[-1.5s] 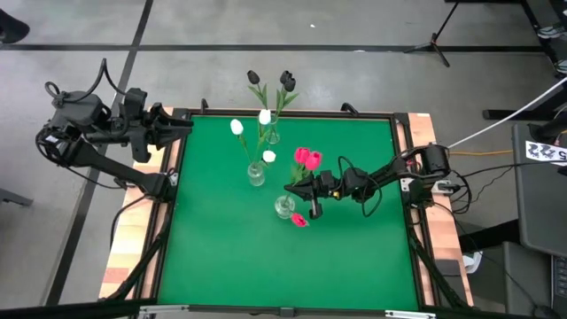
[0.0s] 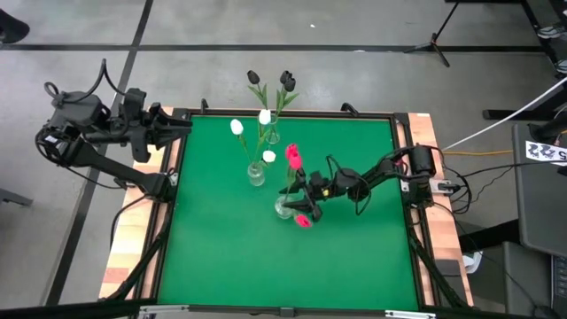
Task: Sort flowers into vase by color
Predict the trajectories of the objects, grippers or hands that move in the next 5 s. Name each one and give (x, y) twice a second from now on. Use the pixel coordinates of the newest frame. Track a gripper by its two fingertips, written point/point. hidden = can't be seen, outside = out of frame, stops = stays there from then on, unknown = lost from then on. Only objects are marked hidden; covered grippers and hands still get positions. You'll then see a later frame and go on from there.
robot's left gripper: (194, 125)/(193, 131) (194, 124)/(193, 131) (190, 122)/(189, 130) (167, 129)/(161, 139) (128, 157)/(114, 169) (153, 134)/(147, 146) (136, 136)/(128, 146) (163, 158)/(155, 167) (186, 176)/(179, 185) (210, 194)/(205, 202) (220, 196)/(216, 204)
robot's right gripper: (283, 205)/(279, 193) (297, 197)/(292, 186) (323, 182)/(317, 171) (404, 138)/(398, 121) (386, 121)/(391, 108) (433, 159)/(433, 138) (455, 164)/(456, 144) (399, 177)/(399, 159) (376, 189)/(376, 173) (361, 182)/(362, 167) (357, 184)/(358, 170)

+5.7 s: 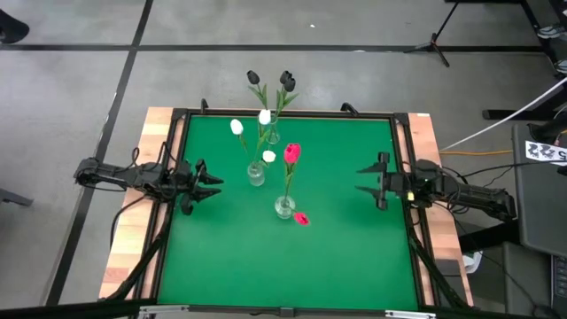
robot's right gripper: (354, 186)/(355, 172) (358, 197)/(356, 183) (369, 219)/(361, 206) (357, 207)/(355, 193) stops

